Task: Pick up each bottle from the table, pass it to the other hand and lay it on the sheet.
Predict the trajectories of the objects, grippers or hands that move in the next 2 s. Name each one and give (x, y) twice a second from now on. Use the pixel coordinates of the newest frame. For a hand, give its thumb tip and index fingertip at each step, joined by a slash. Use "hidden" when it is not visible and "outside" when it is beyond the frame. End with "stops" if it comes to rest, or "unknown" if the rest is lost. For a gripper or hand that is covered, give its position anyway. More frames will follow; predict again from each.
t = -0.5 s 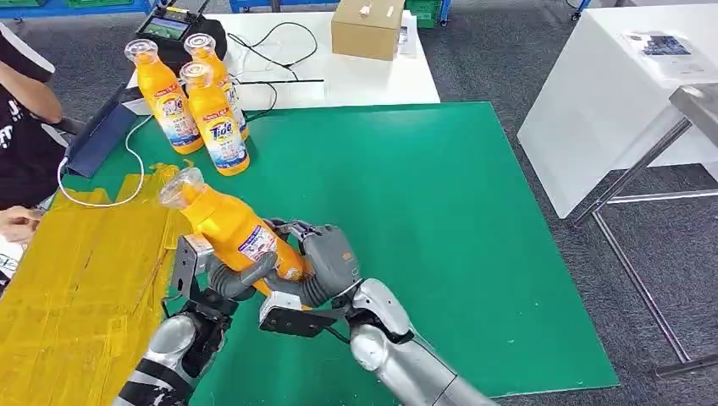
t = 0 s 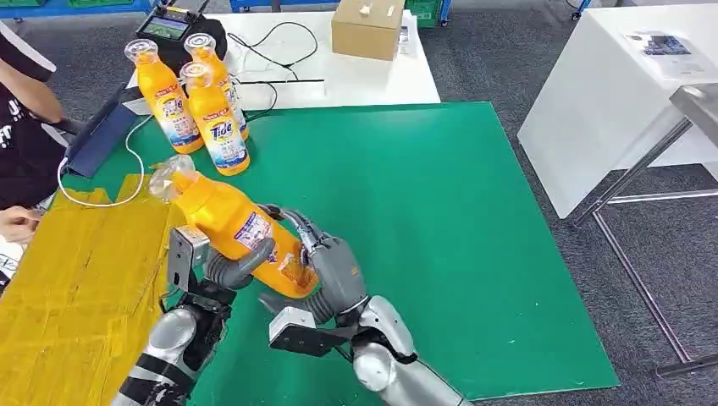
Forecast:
orange Tide bottle: (238, 230) (227, 219) (192, 203) (152, 217) (135, 239)
left robot hand: (269, 243)/(256, 210) (264, 234)/(248, 198) (221, 220)/(194, 190) (164, 236)/(154, 203) (146, 255)/(137, 225)
right robot hand: (261, 298)/(270, 210) (274, 295)/(305, 201) (344, 280)/(367, 184) (420, 265)/(415, 179) (440, 258)/(436, 176)

